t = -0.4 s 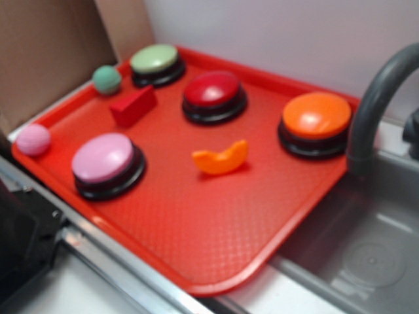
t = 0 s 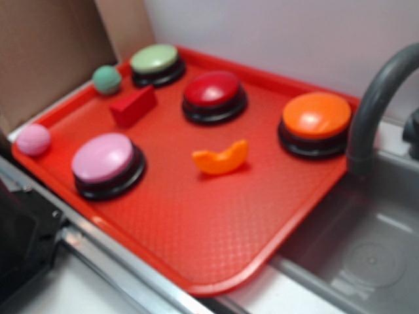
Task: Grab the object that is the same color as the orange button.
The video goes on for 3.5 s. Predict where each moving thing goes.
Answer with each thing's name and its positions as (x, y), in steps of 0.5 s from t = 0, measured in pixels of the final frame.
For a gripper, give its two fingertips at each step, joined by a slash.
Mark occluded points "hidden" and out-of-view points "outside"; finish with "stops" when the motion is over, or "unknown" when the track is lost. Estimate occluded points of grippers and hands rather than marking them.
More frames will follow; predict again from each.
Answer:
black robot gripper: outside outside (208, 44)/(195, 27) (217, 93)/(207, 75) (230, 160)/(223, 140) (216, 186)/(214, 153) (214, 190)/(213, 164) (207, 185)/(206, 163)

